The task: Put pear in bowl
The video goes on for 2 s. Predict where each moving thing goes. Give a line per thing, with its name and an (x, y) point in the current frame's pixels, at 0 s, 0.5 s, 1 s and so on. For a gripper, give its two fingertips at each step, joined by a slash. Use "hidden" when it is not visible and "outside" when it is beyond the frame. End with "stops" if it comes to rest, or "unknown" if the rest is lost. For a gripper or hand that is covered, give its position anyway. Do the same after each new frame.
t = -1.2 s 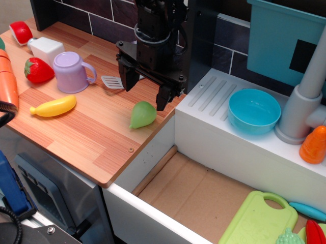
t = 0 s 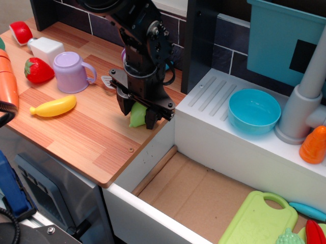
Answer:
green toy pear: (141, 113) (151, 108) (176, 96) (220, 94) (249, 102)
black robot gripper: (125, 114)/(150, 128) (136, 109)/(161, 124) (161, 98)/(187, 113) (204, 95)/(233, 110) (232, 103)/(262, 118)

